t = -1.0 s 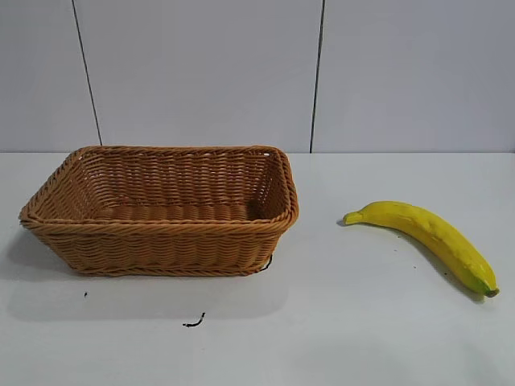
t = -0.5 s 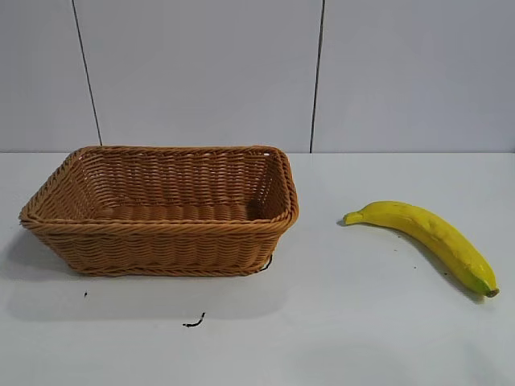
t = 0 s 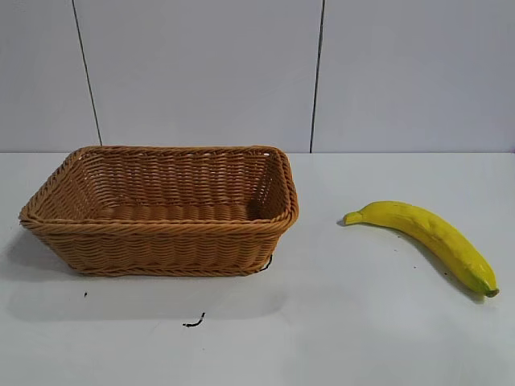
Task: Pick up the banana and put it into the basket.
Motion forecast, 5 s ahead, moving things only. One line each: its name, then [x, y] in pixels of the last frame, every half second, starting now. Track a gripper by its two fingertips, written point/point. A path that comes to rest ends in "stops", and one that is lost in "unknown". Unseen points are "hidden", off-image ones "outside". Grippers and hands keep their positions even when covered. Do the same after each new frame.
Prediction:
yellow banana: [431, 236] [431, 236] [431, 236] [431, 236] [431, 236] [431, 236] [431, 236] [435, 207] [444, 142] [372, 70] [229, 79]
black robot gripper: outside outside outside [441, 181]/[498, 164] [421, 195]/[473, 179] [408, 239]/[462, 223] [407, 244]/[460, 230] [424, 217]/[460, 205] [437, 153]/[473, 142] [367, 84]/[401, 70] [230, 96]/[254, 78]

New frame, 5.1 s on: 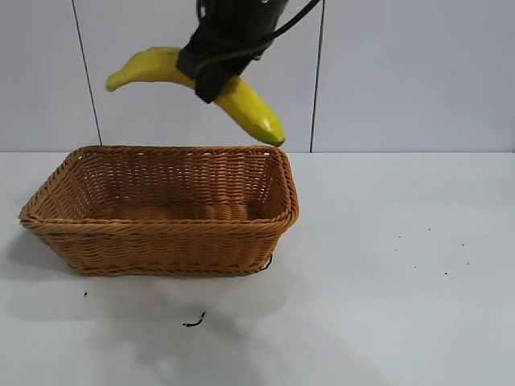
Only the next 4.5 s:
yellow banana: [204, 84] [181, 129] [158, 175] [171, 212] stops
black robot gripper: [206, 101]/[228, 83] [177, 148]/[199, 134] [148, 194]/[171, 186] [152, 202]/[171, 187] [176, 121]/[238, 91] [251, 115]/[317, 95] [326, 110]/[395, 99] [410, 131]/[469, 128] [512, 239]/[513, 233] outside

